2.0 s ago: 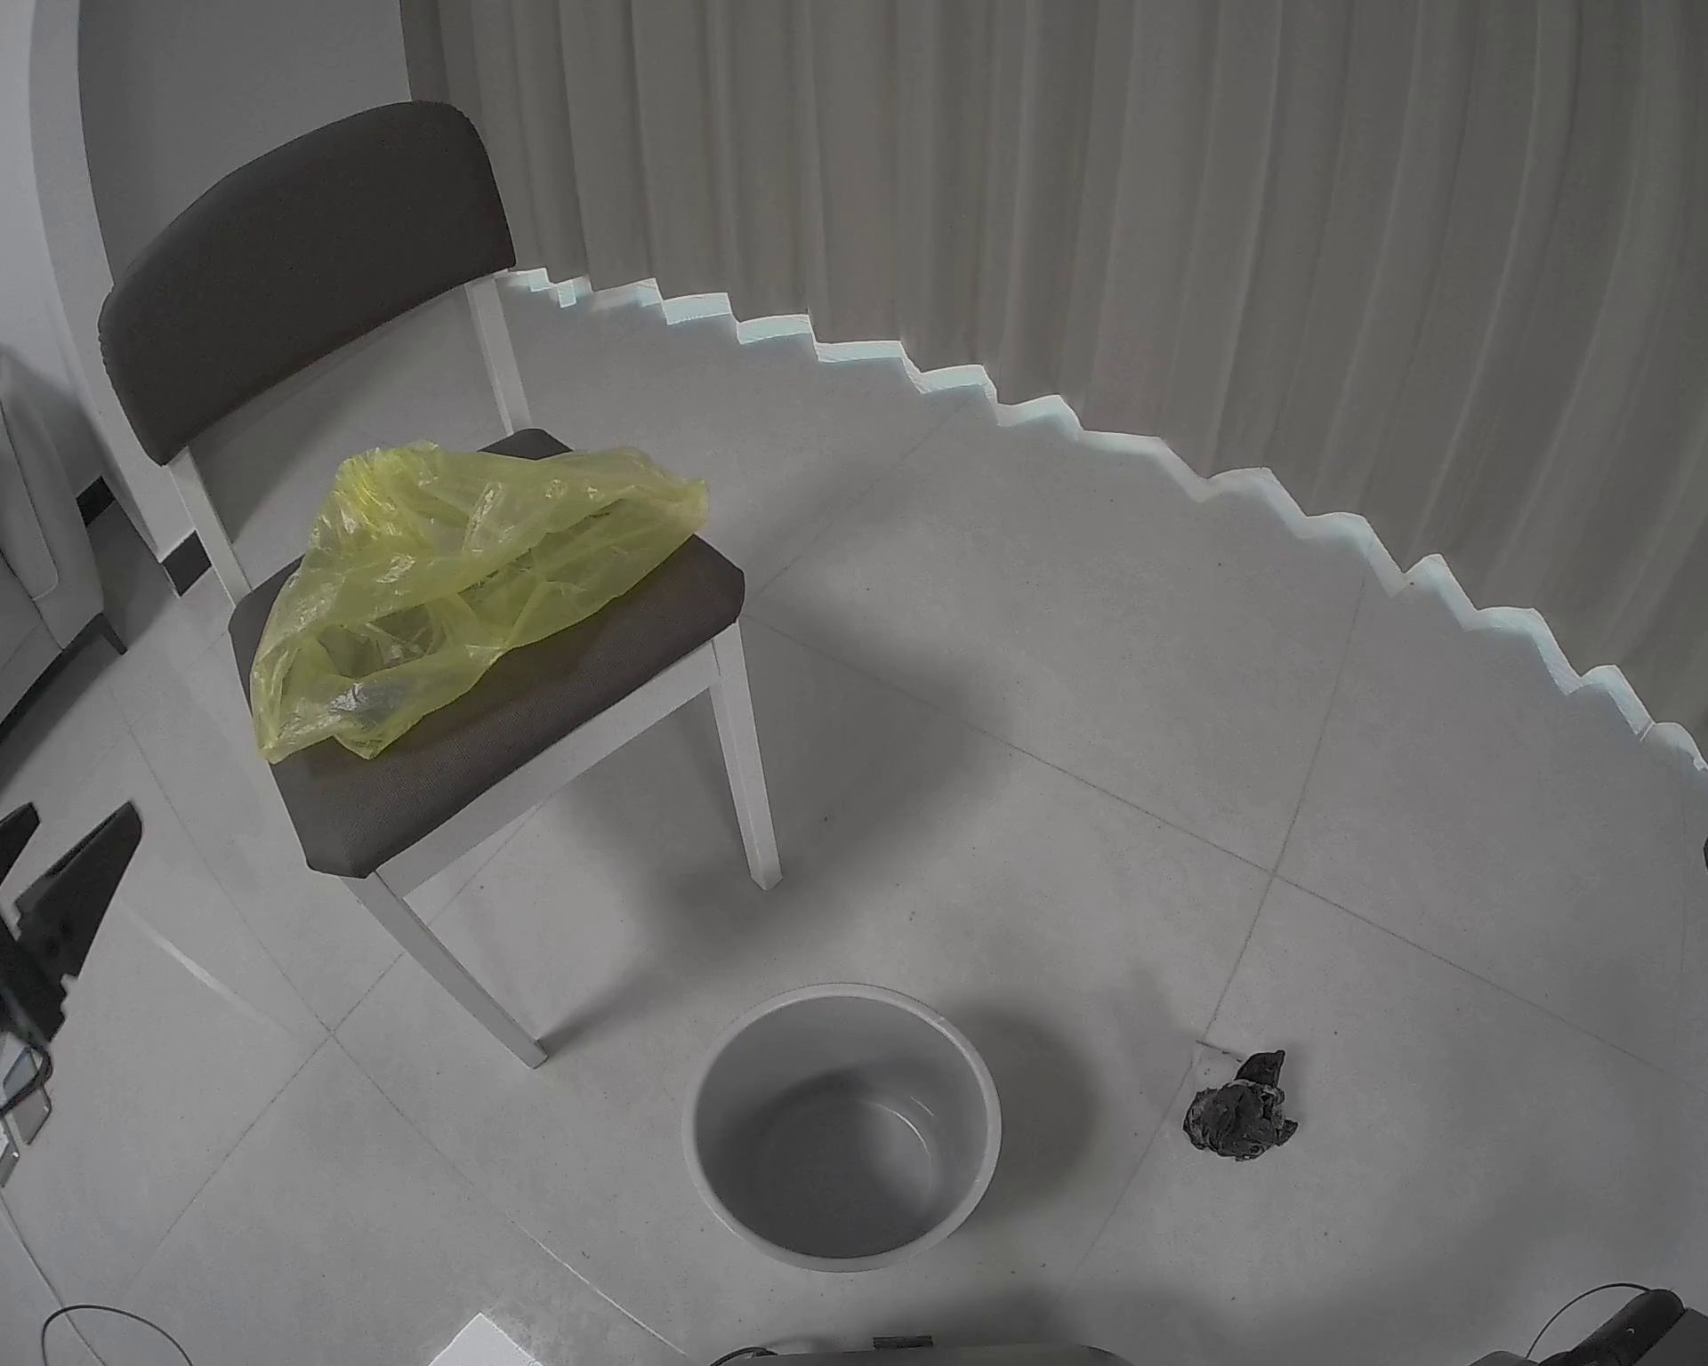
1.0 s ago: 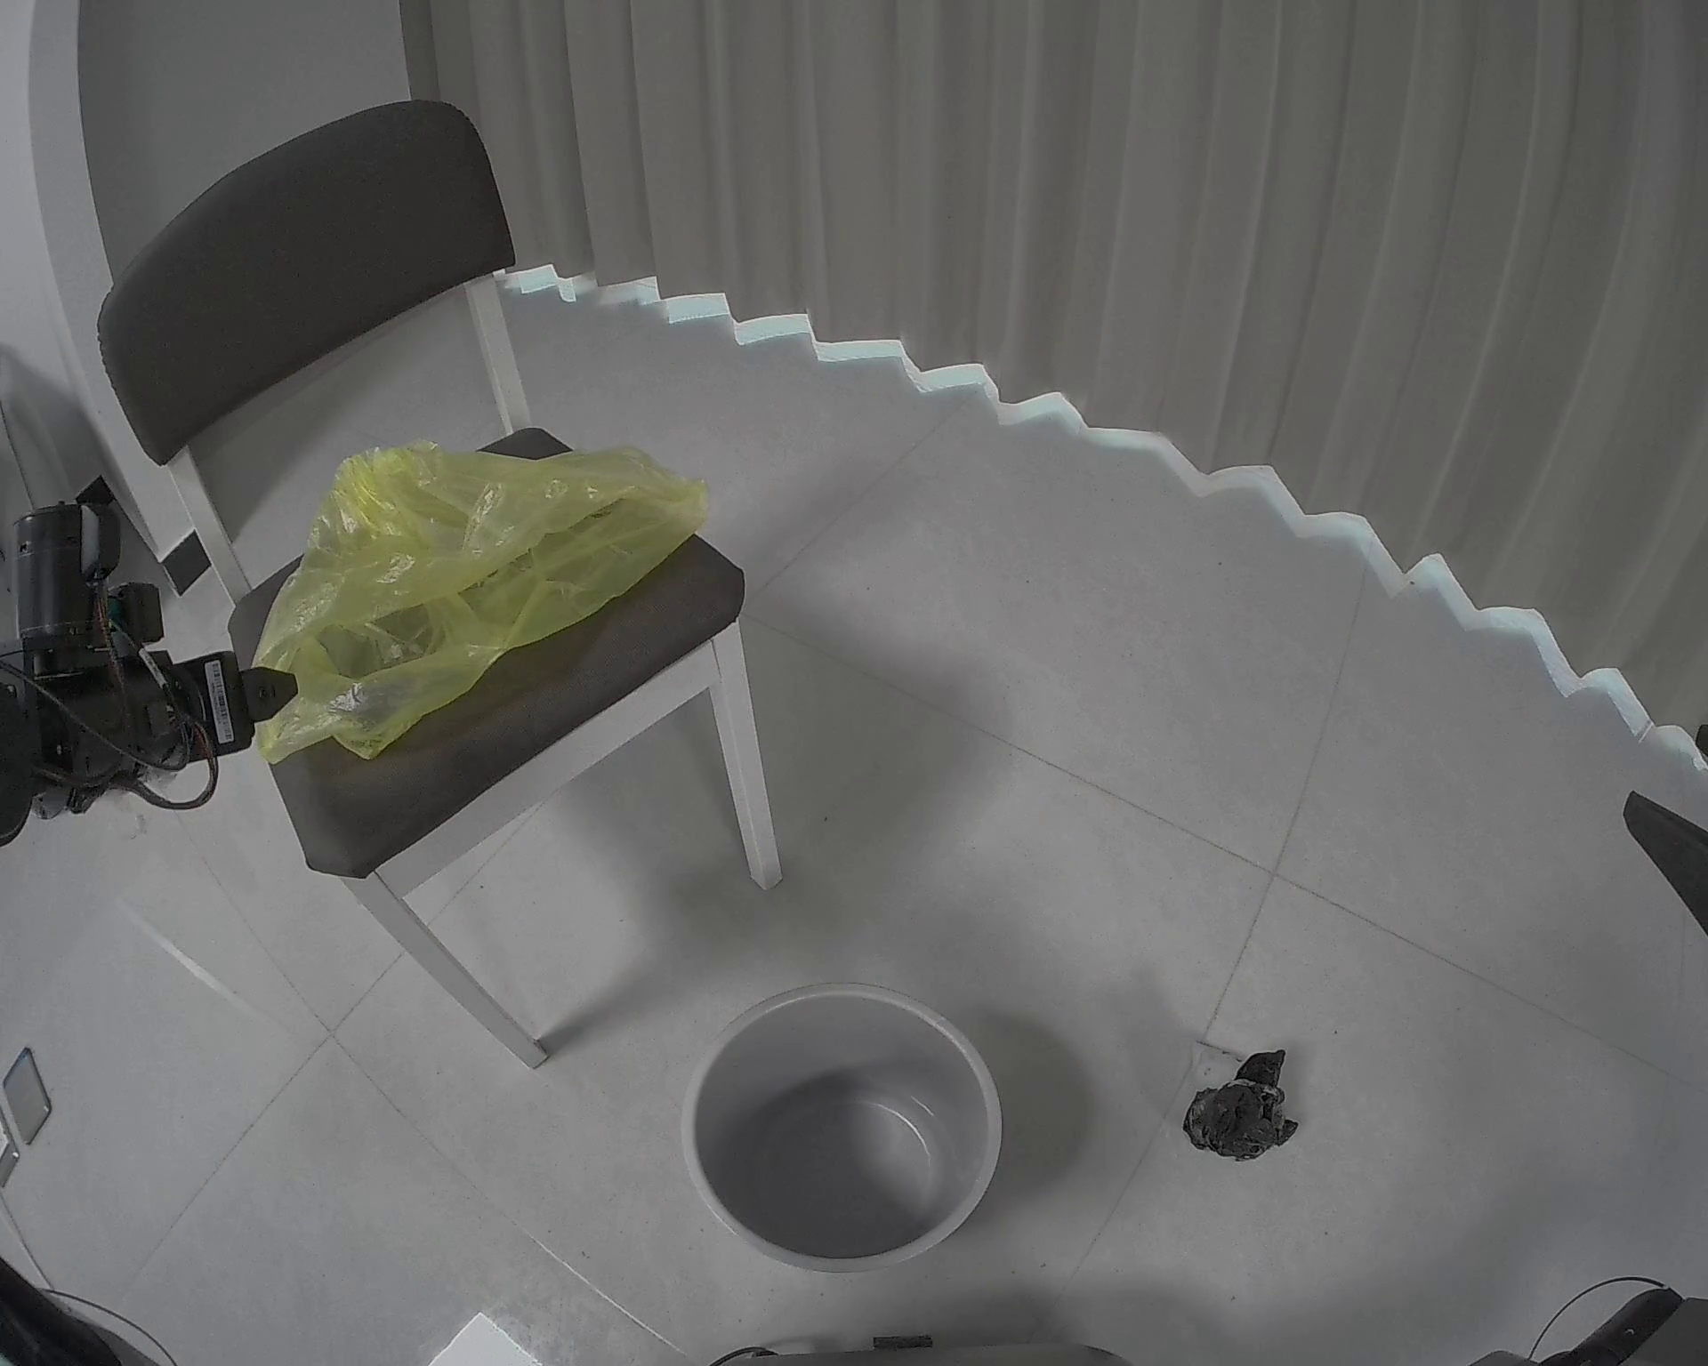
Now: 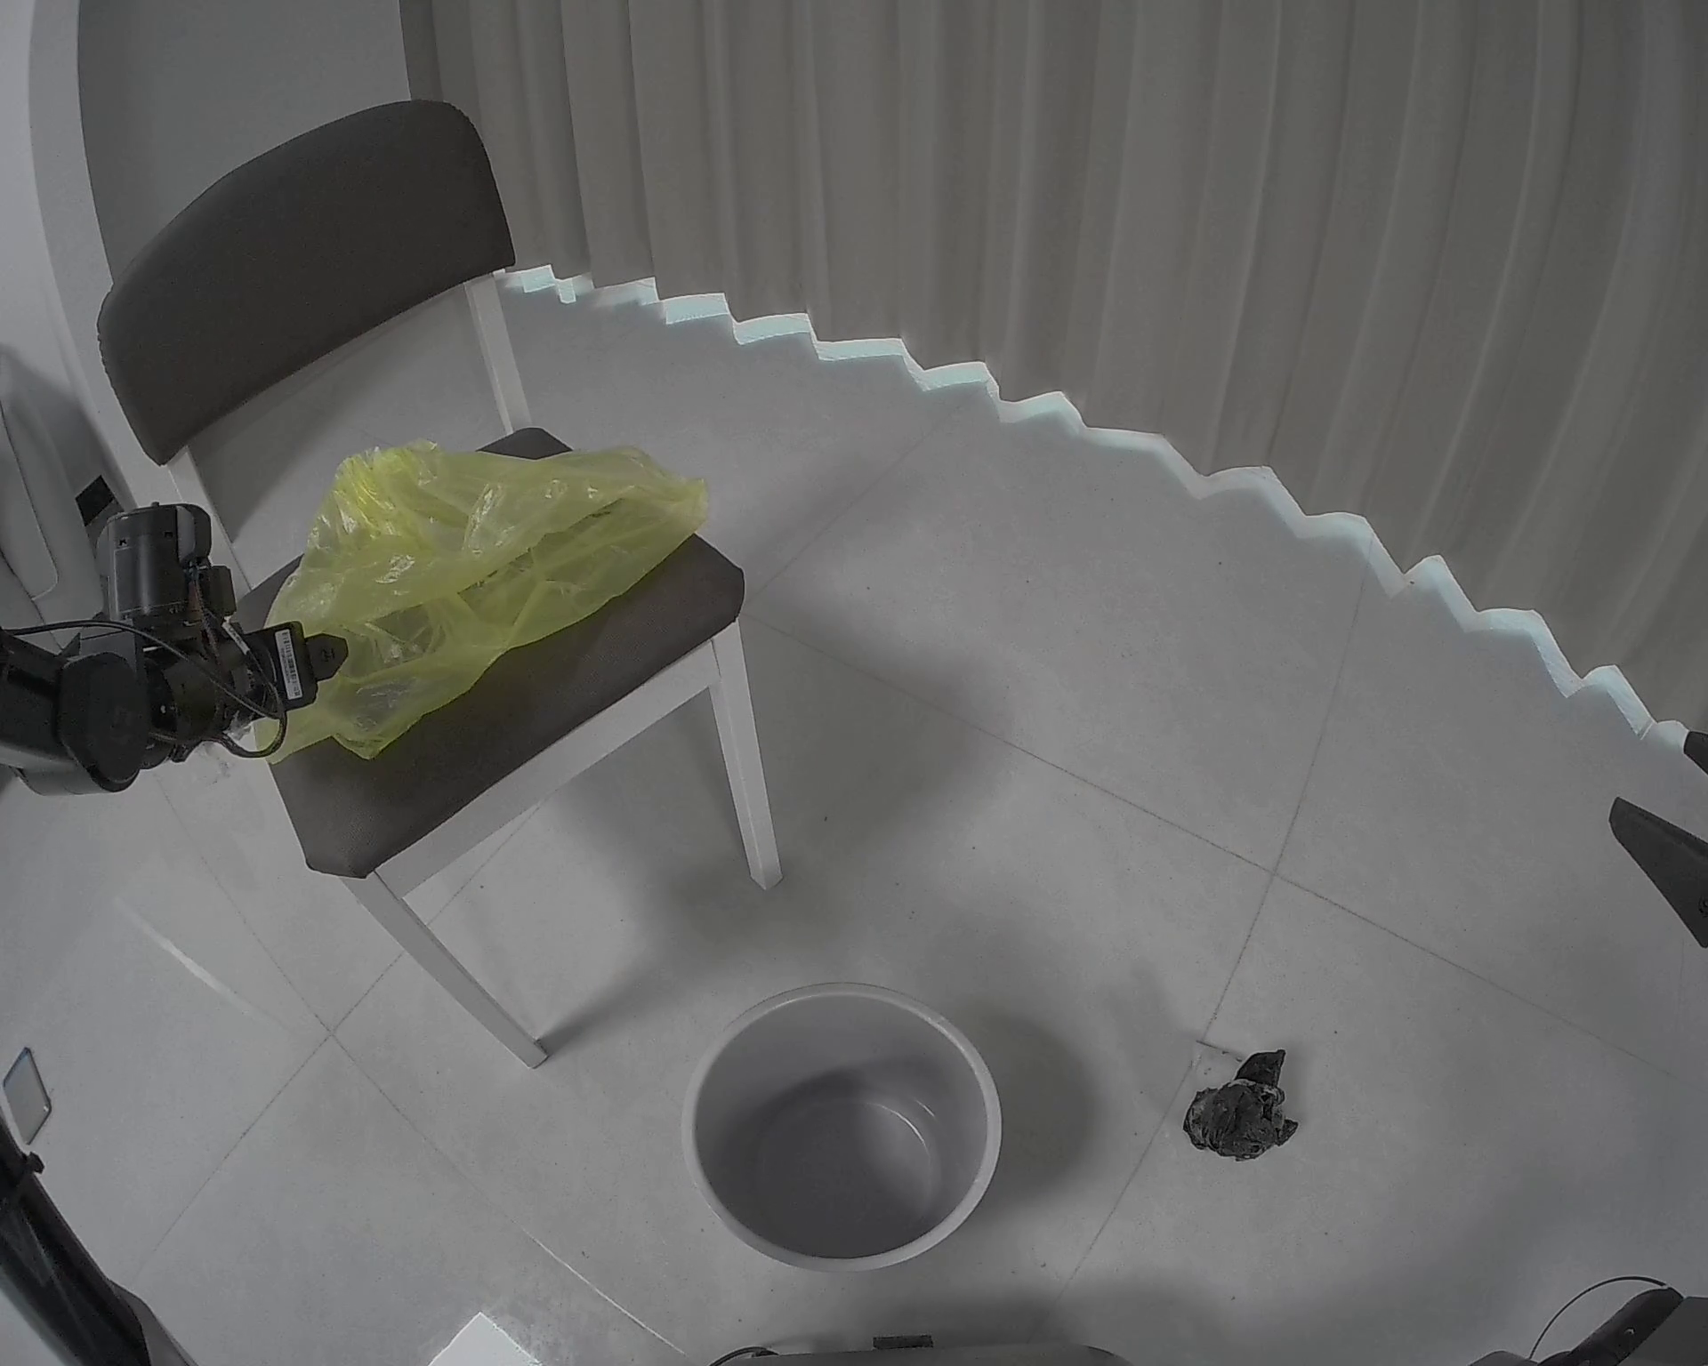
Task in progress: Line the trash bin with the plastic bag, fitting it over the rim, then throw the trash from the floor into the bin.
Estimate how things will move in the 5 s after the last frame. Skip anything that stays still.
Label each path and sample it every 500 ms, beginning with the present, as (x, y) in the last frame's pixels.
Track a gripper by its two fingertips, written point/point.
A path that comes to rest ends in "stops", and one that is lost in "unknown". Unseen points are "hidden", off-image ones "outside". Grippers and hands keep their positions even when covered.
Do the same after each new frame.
yellow plastic bag: (459, 576) (457, 576) (502, 572) (608, 618) (798, 739) (947, 960) (974, 990) (989, 945) (1003, 901) (1025, 875) (1016, 904)
robot's left gripper: (239, 685)/(343, 660) (288, 665)/(294, 663) (330, 564)/(336, 564) (407, 455)/(412, 459) (592, 692)/(597, 706) (726, 906)/(731, 924) (766, 844)/(772, 864) (785, 671)/(793, 690) (843, 626)/(853, 645) (855, 623)/(865, 641) (818, 689)/(828, 707)
robot's right gripper: (1619, 805)/(1688, 747) (1610, 812)/(1680, 752) (1604, 824)/(1672, 758) (1583, 867)/(1646, 785) (1575, 864)/(1632, 790) (1540, 837)/(1603, 778) (1436, 986)/(1508, 894) (1371, 1093)/(1445, 979) (1301, 1049)/(1382, 963) (1311, 1078)/(1397, 983) (1359, 1045)/(1363, 1040)

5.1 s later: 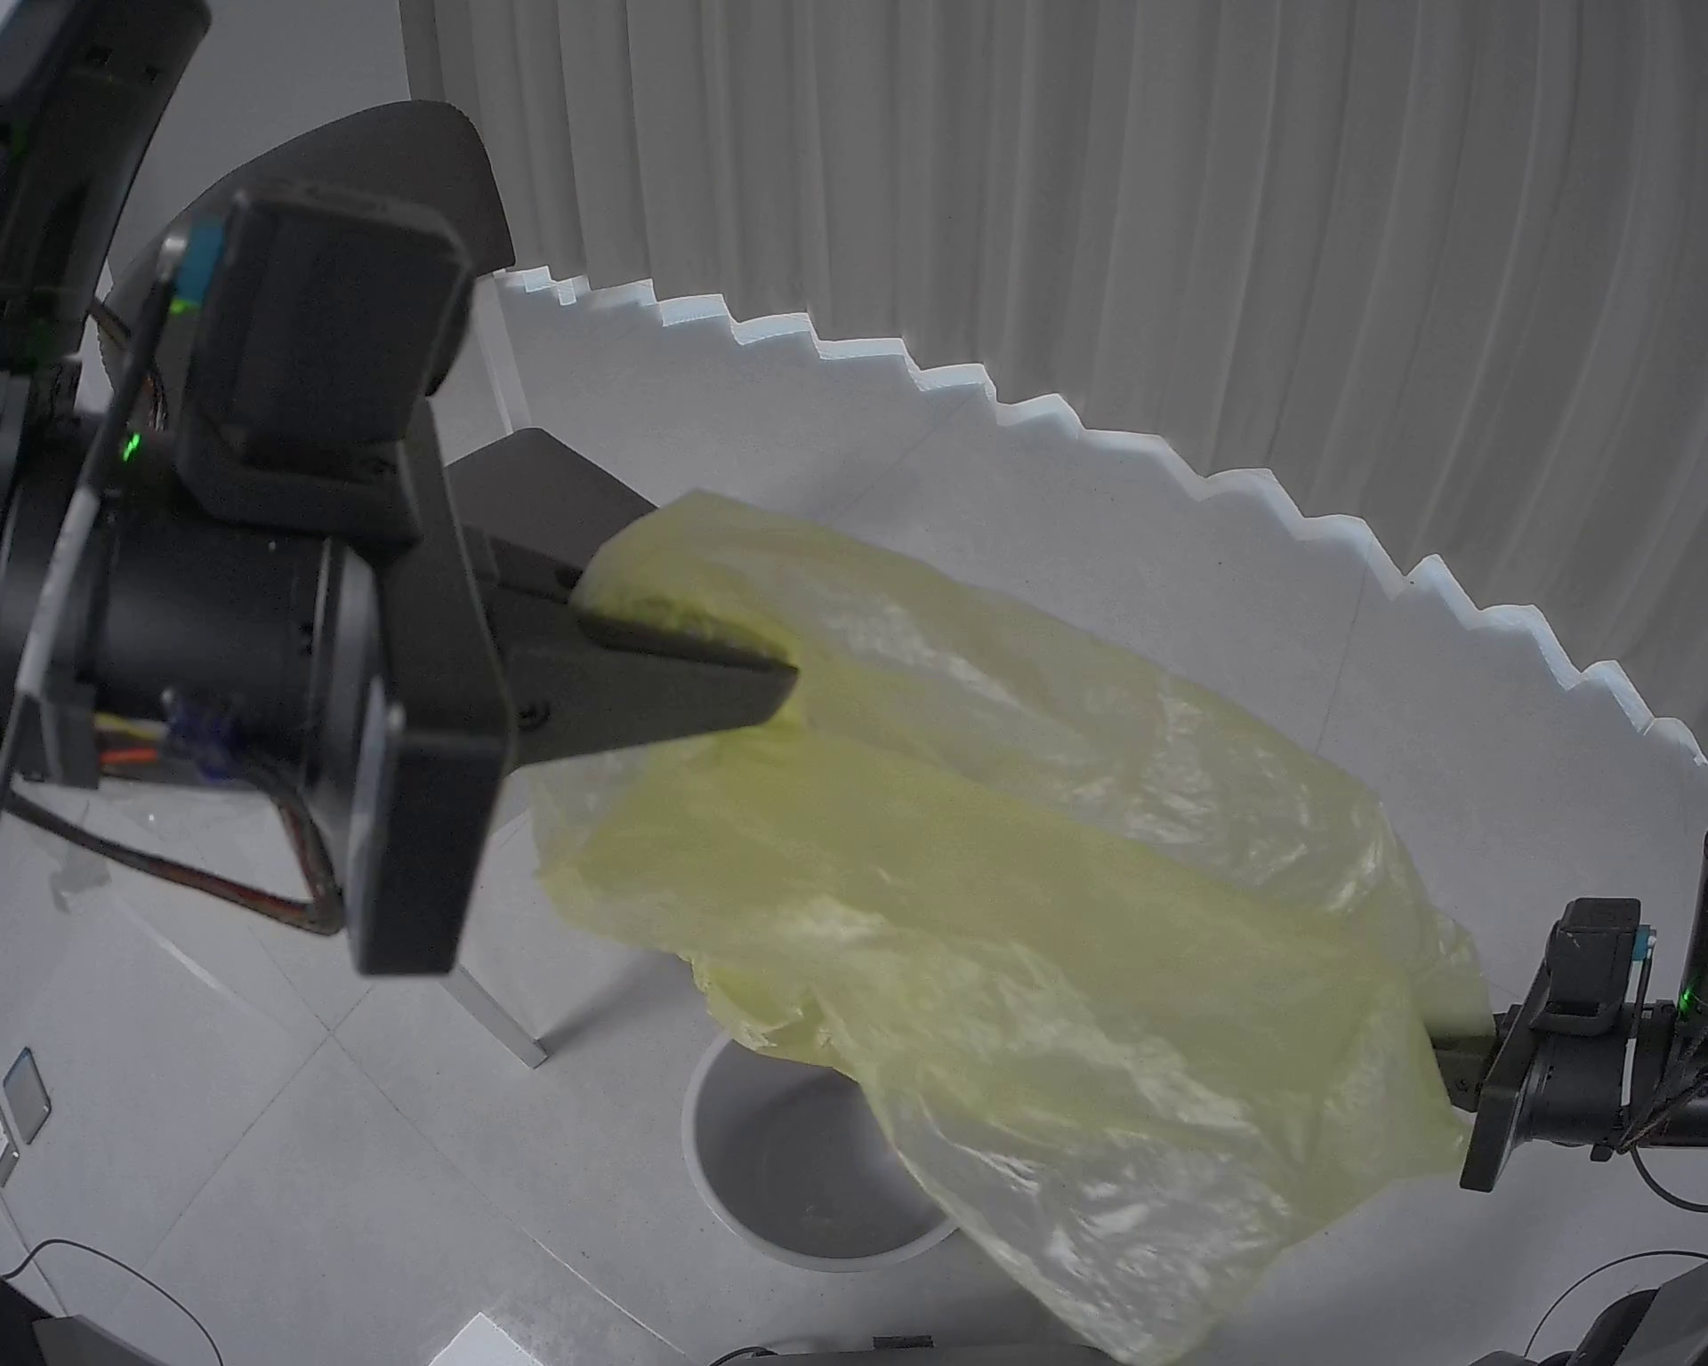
yellow plastic bag: (1014, 910) (982, 910) (939, 950) (931, 944) (922, 937) (913, 931) (888, 986) (863, 1038) (856, 1050) (852, 1059) (849, 1068)
crumpled black wrapper: hidden (1238, 1107) (1238, 1107) (1236, 1089) (1233, 1072) (1230, 1054) stops
robot's left gripper: (777, 689)/(787, 704) (636, 759)/(649, 765) (647, 858)/(657, 862) (604, 834)/(613, 837) (674, 857)/(682, 859) (723, 926)/(730, 929) (696, 1003)/(702, 1005) (688, 1062)/(694, 1064) (692, 1087)/(698, 1089) (688, 1105)/(693, 1107) (690, 1106)/(697, 1108)
robot's right gripper: (1358, 1045)/(1362, 1041) (1332, 1017)/(1337, 1013) (1249, 970)/(1255, 966) (1195, 928)/(1201, 925) (1137, 900)/(1143, 897) (1104, 911)/(1109, 909) (1065, 958)/(1070, 956) (1012, 978)/(1017, 976) (999, 1017)/(1003, 1015) (994, 1047)/(1030, 1030) (965, 1006)/(1066, 954)

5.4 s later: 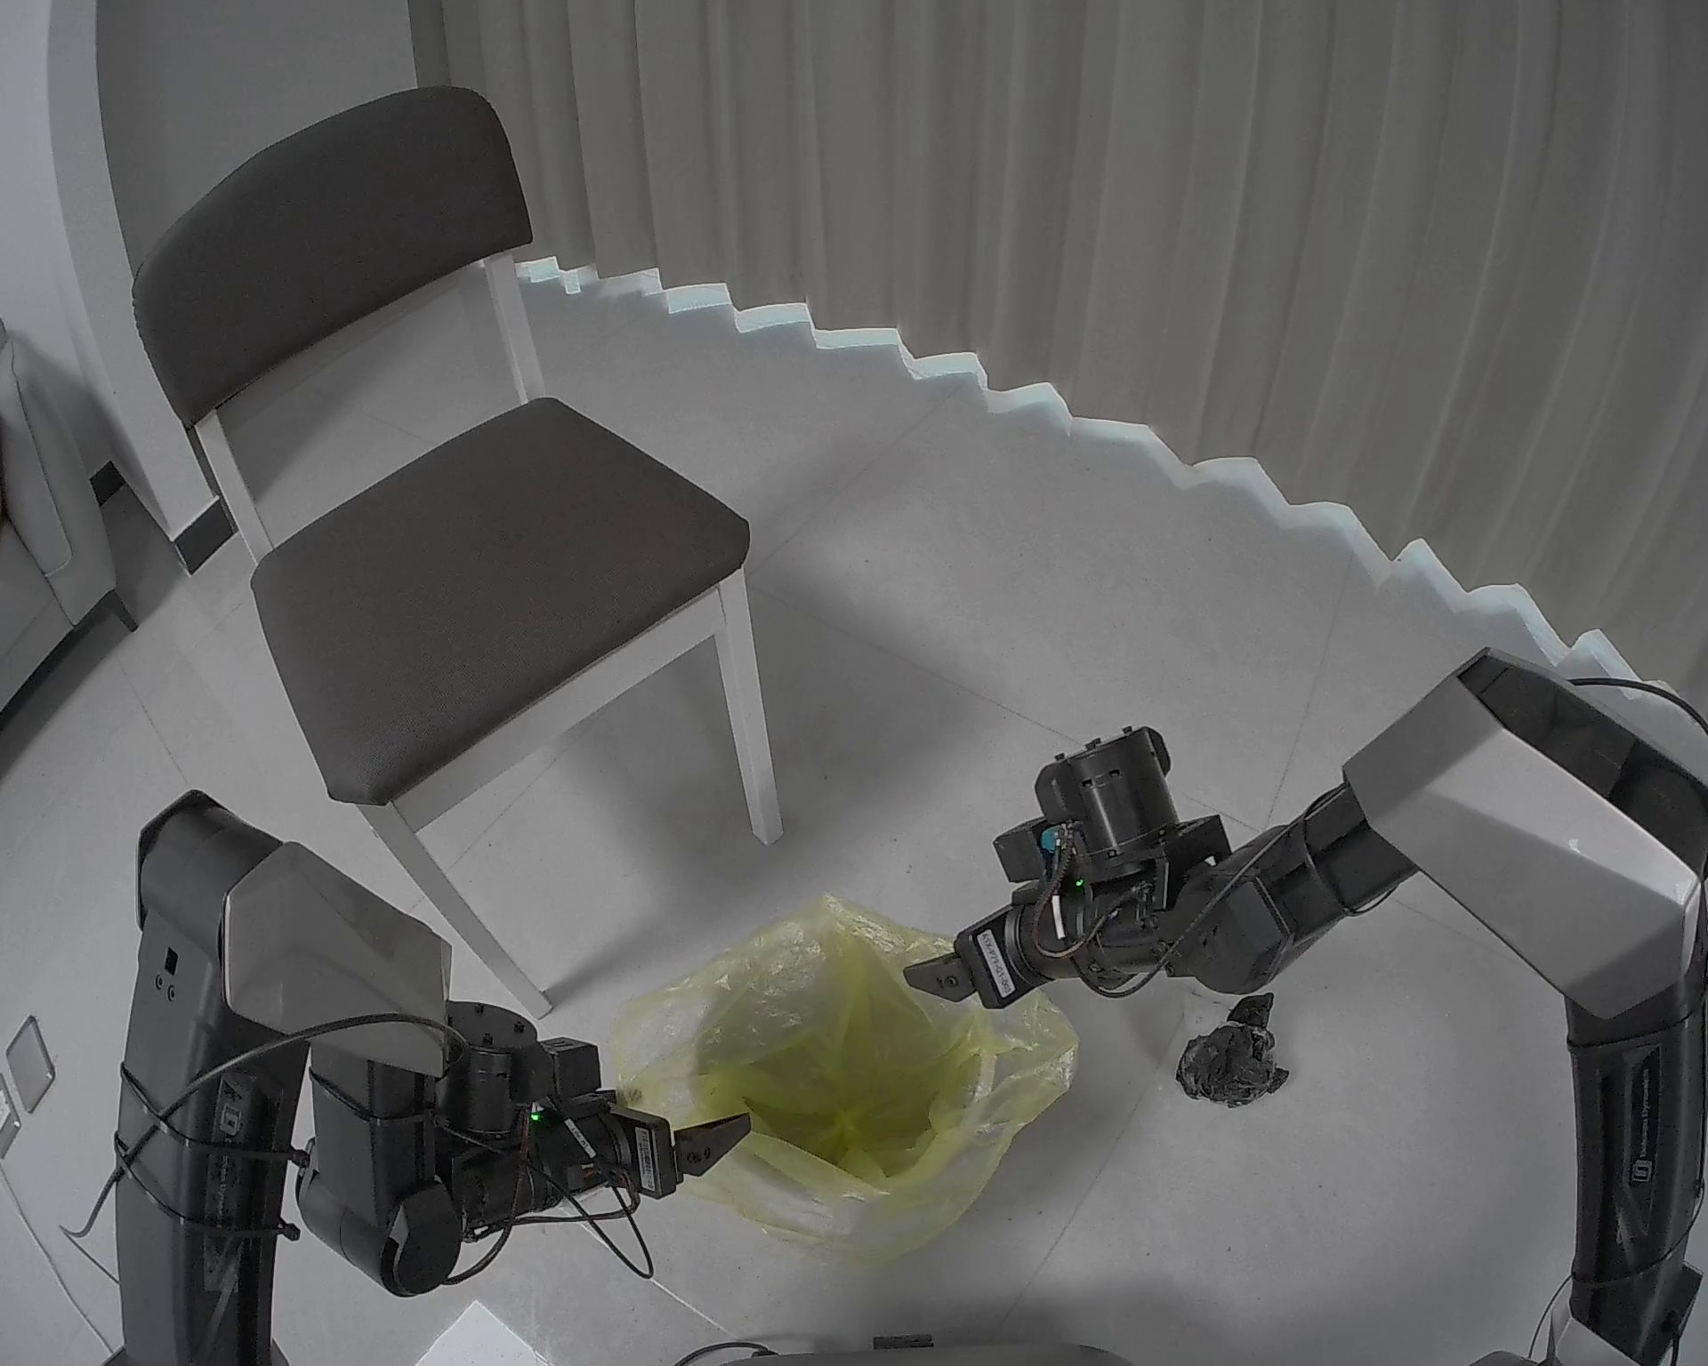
yellow plastic bag: (846, 1075) (845, 1070) (843, 1056) (846, 1040) (835, 1033) (830, 1035) (835, 1051) stops
robot's left gripper: (642, 1102)/(747, 1130) (631, 1080)/(737, 1108) (620, 1069)/(727, 1094) (612, 1063)/(720, 1087) (604, 1052)/(713, 1074) (601, 1055)/(711, 1077) (603, 1059)/(712, 1081) (604, 1080)/(712, 1103) (591, 1042)/(697, 1058) (562, 1020)/(664, 1031) (559, 1010)/(661, 1021)
robot's right gripper: (913, 972)/(1014, 917) (922, 962)/(946, 947) (929, 905)/(933, 903) (919, 852)/(924, 849) (897, 832)/(902, 829) (888, 854)/(893, 852) (917, 907)/(922, 905) (906, 968)/(932, 954) (916, 937)/(1013, 887) (954, 974)/(1048, 918) (971, 958)/(1063, 906)

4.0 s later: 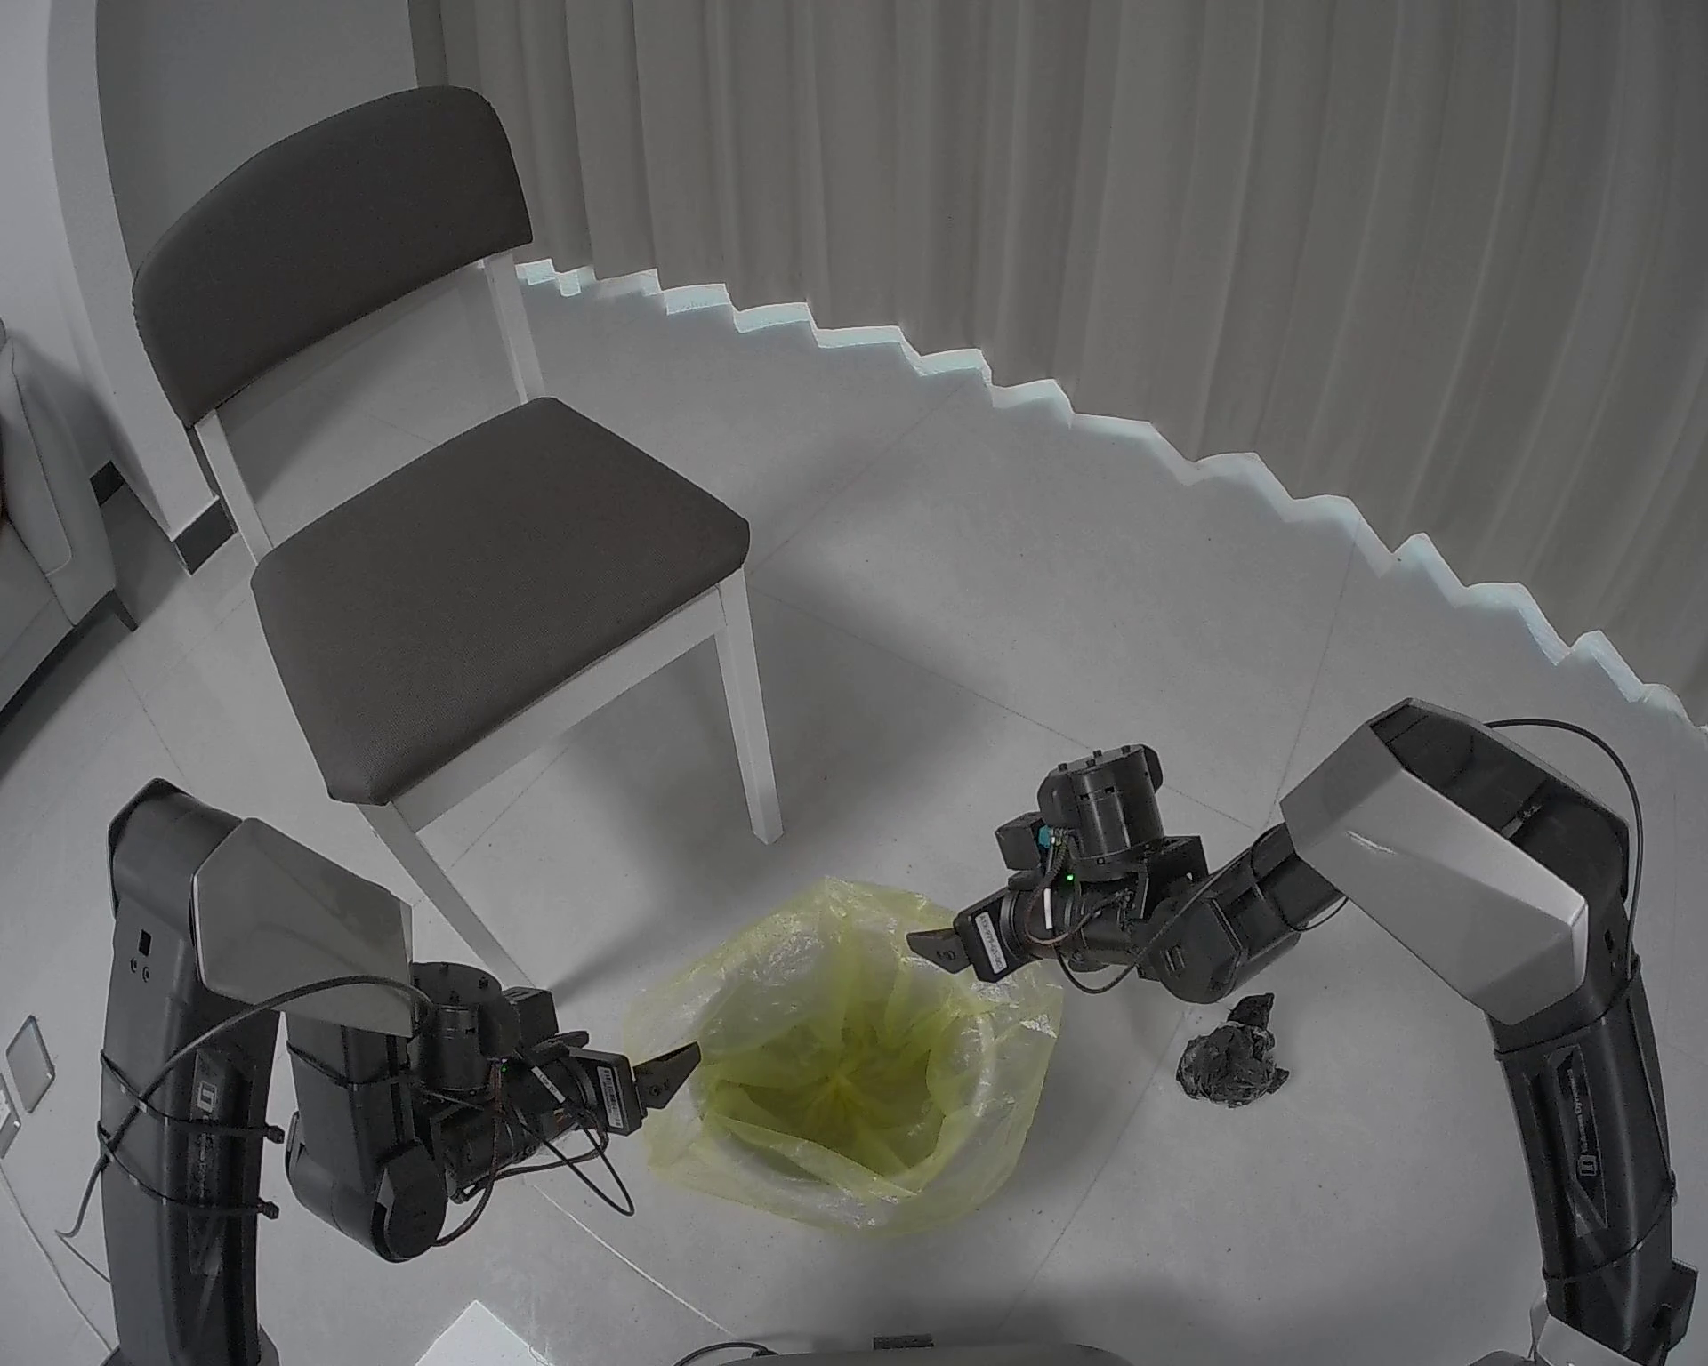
robot's left gripper: (591, 1042)/(697, 1058) (562, 1020)/(664, 1031) (559, 1010)/(661, 1021) (556, 1003)/(659, 1016) (562, 991)/(665, 1004) (563, 1016)/(666, 1030) (541, 1015)/(643, 1036) (523, 993)/(626, 1012) (517, 1009)/(622, 1031) (537, 1020)/(643, 1043) (571, 1022)/(680, 1051)
robot's right gripper: (916, 937)/(1013, 887) (954, 974)/(1048, 918) (971, 958)/(1063, 906) (960, 945)/(1052, 892) (962, 924)/(1053, 873) (951, 968)/(1035, 908) (988, 964)/(1072, 901) (1002, 912)/(1091, 847) (858, 1010)/(946, 922) (820, 1114)/(894, 1014) (818, 1215)/(880, 1107)

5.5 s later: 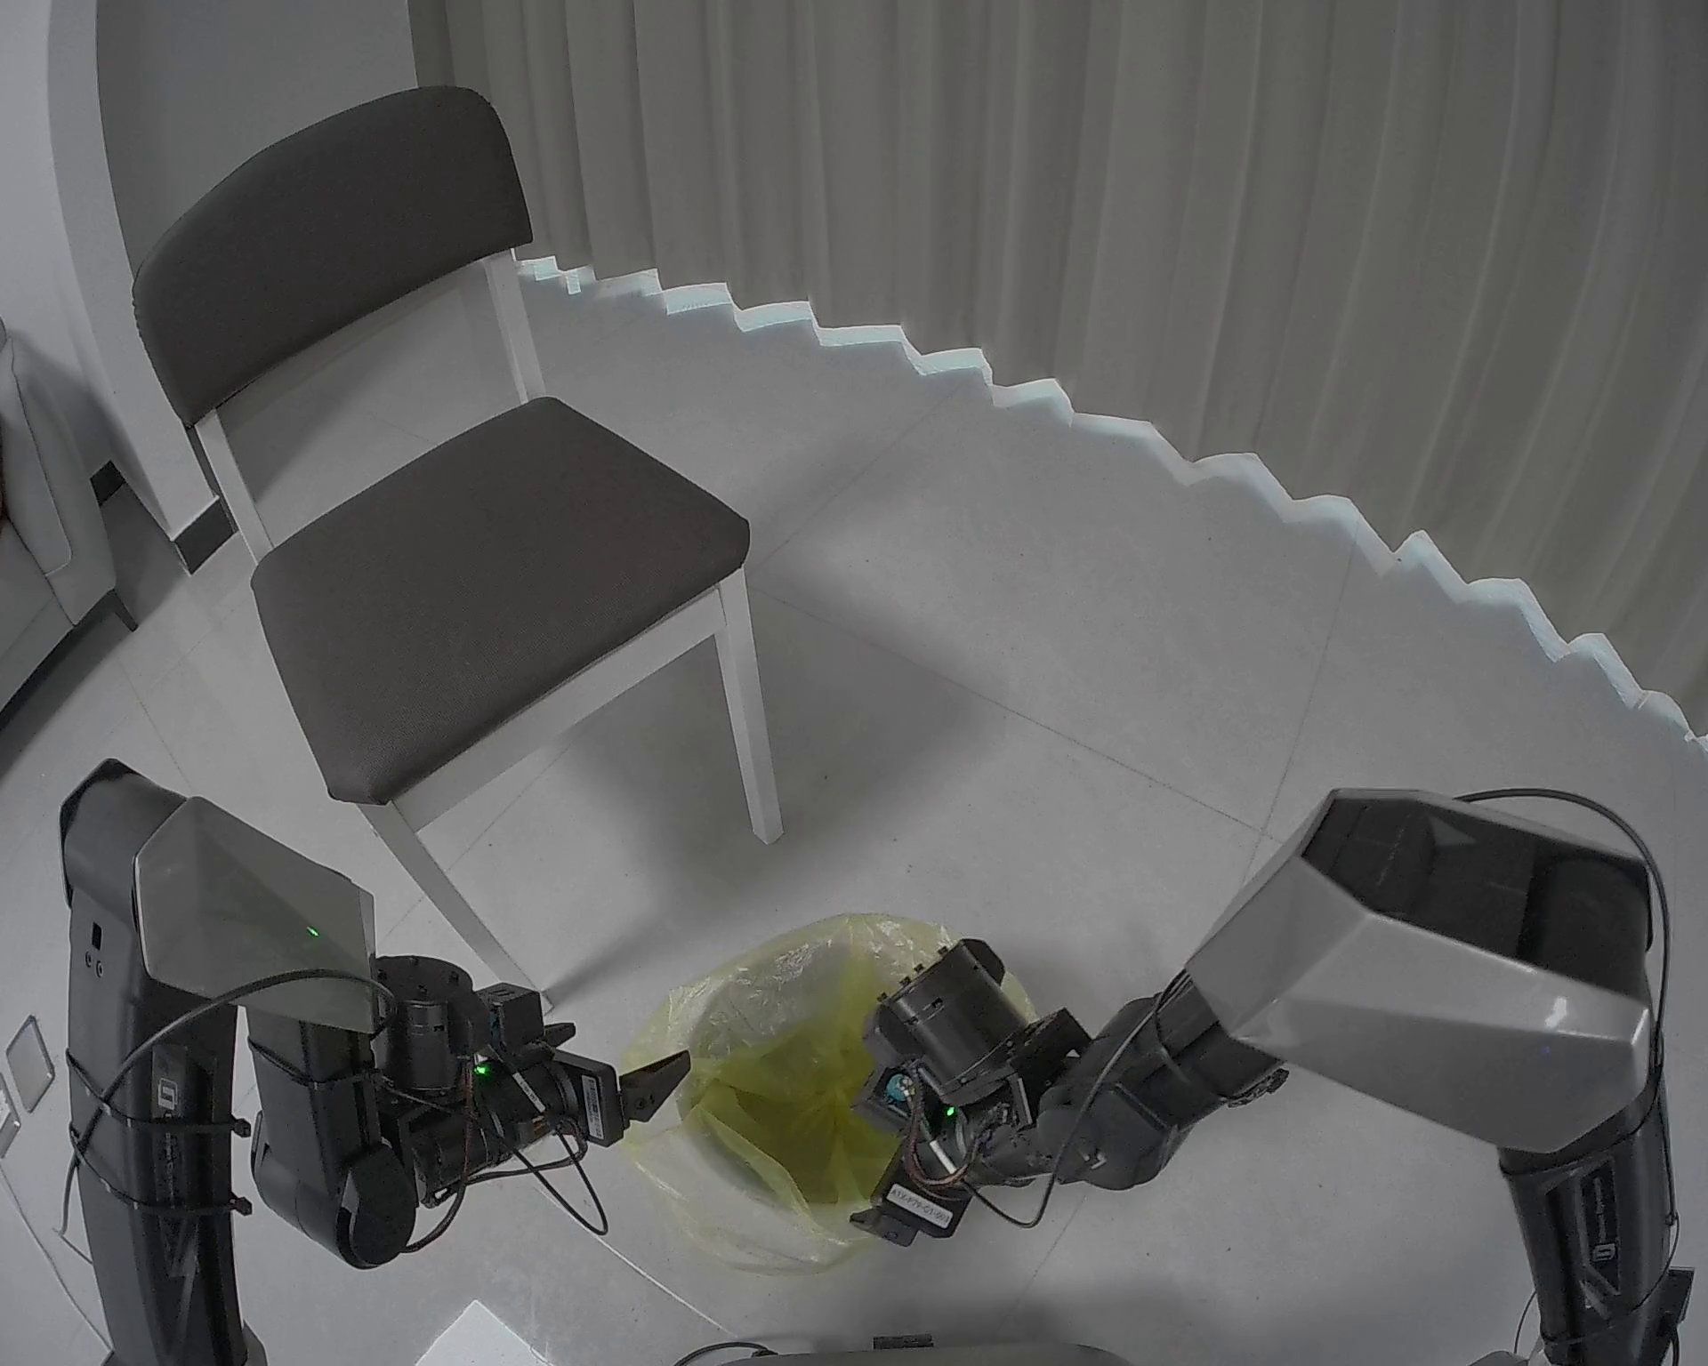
yellow plastic bag: (827, 1083) (825, 1081) (827, 1083) (829, 1085) (830, 1084) (830, 1083) (830, 1048) (830, 1015) stops
crumpled black wrapper: (1230, 1054) (1230, 1054) (1230, 1054) (1230, 1054) (1230, 1054) (1230, 1054) (1225, 1027) (1221, 1002) stops
robot's left gripper: (577, 1037)/(687, 1069) (562, 1090)/(666, 1145) (552, 1104)/(651, 1165) (569, 1103)/(668, 1166) (570, 1101)/(670, 1161) (561, 1132)/(662, 1187) (551, 1065)/(646, 1105) (544, 1047)/(640, 1089) (534, 1039)/(630, 1080) (530, 1050)/(627, 1091) (530, 1060)/(627, 1101)
robot's right gripper: (863, 1213)/(928, 1103) (936, 1136)/(1015, 1032) (990, 1078)/(1070, 987) (996, 1130)/(1064, 1034) (1019, 1128)/(1089, 1033) (1145, 1044)/(1225, 962) (1190, 999)/(1273, 932) (1191, 928)/(1276, 878) (1198, 917)/(1281, 879) (1194, 907)/(1274, 873) (1189, 935)/(1267, 903)

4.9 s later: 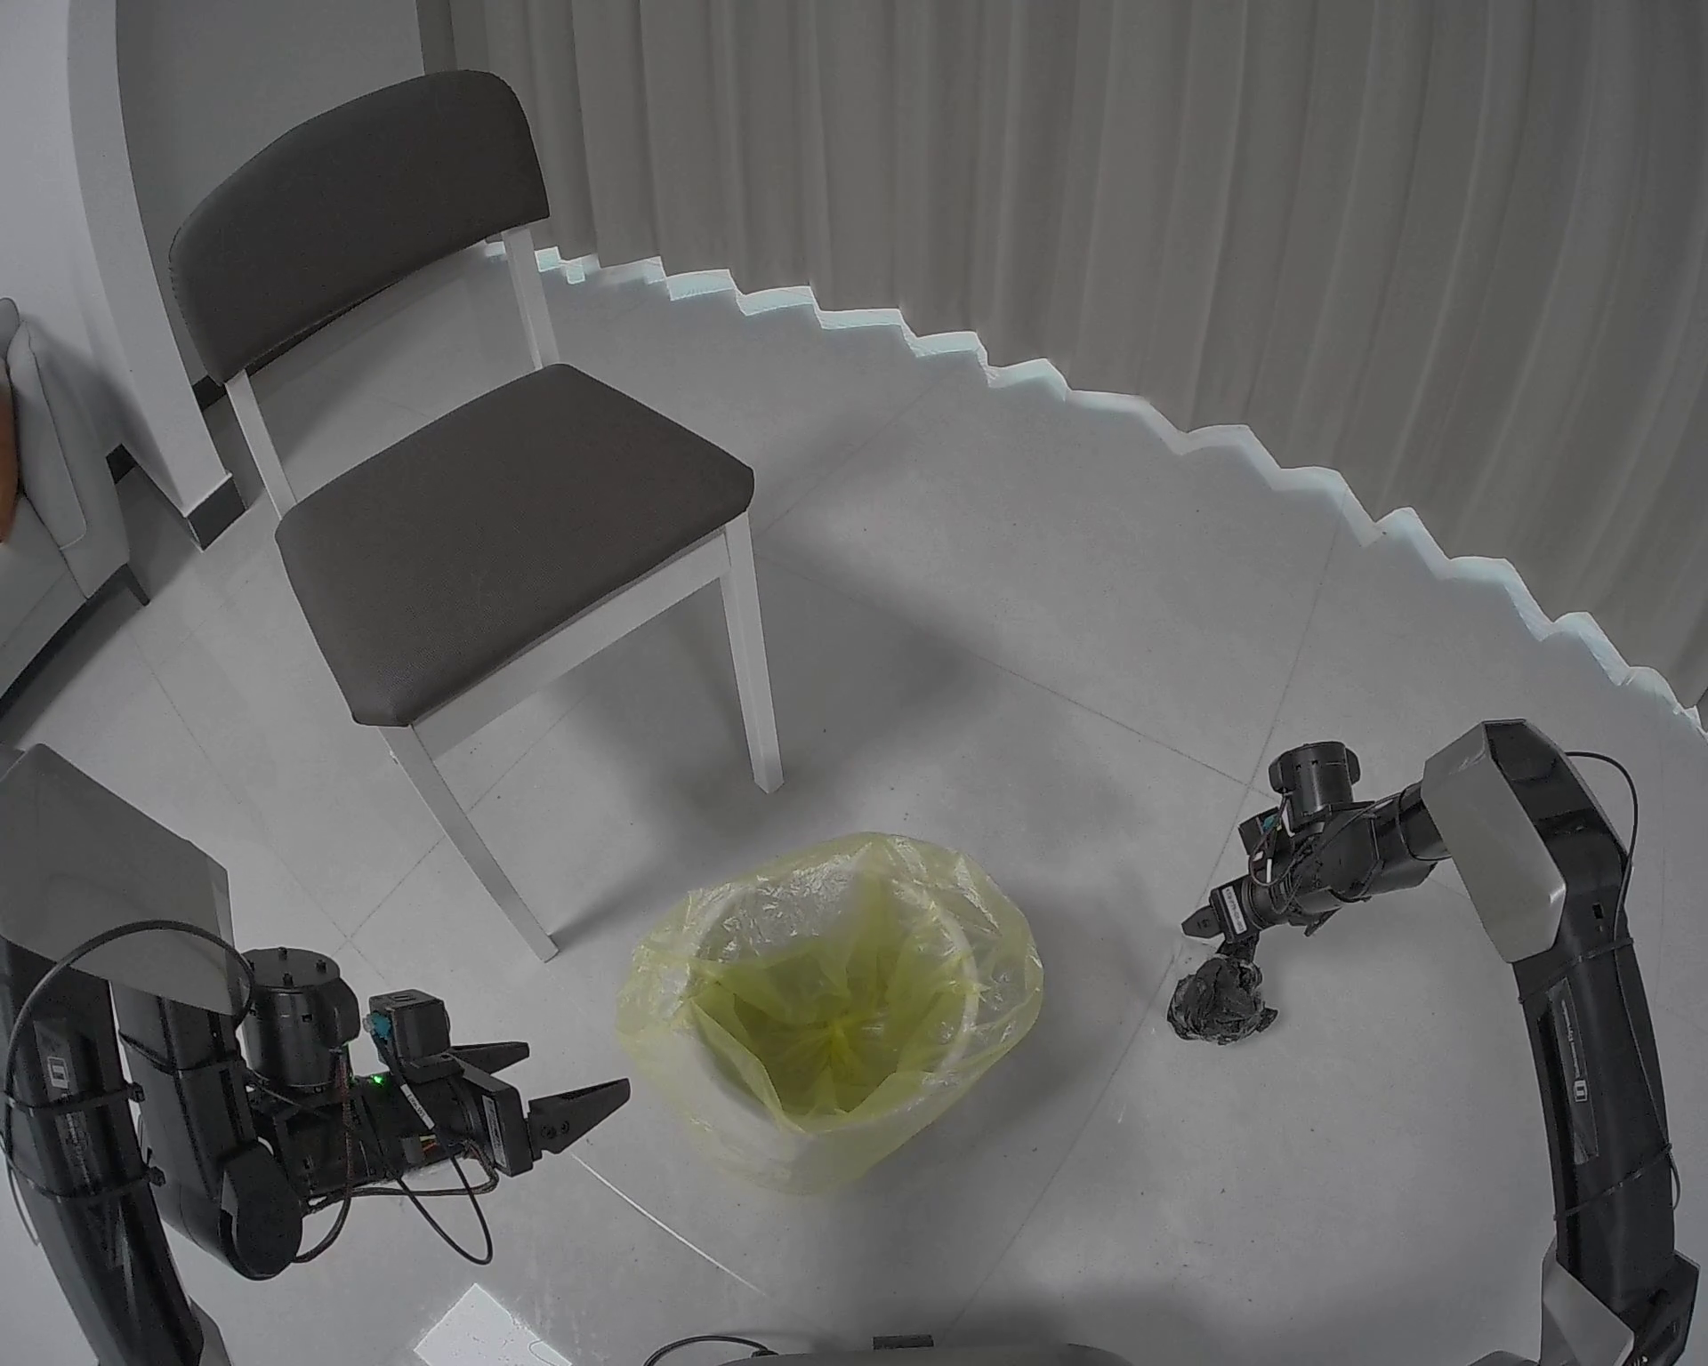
crumpled black wrapper: (1220, 993) (1220, 993) (1220, 993) (1220, 993) (1224, 995) (1229, 931) (1129, 924) (1002, 935) (905, 1024) (891, 1066) (884, 1057)
robot's right gripper: (1190, 928)/(1269, 895) (1182, 955)/(1260, 923) (1188, 1008)/(1265, 974) (1187, 993)/(1265, 959) (1227, 950)/(1231, 949) (1241, 885)/(1245, 883) (1139, 732)/(1143, 729) (982, 731)/(987, 727) (884, 944)/(889, 939) (853, 1078)/(856, 1072) (856, 984)/(860, 979)

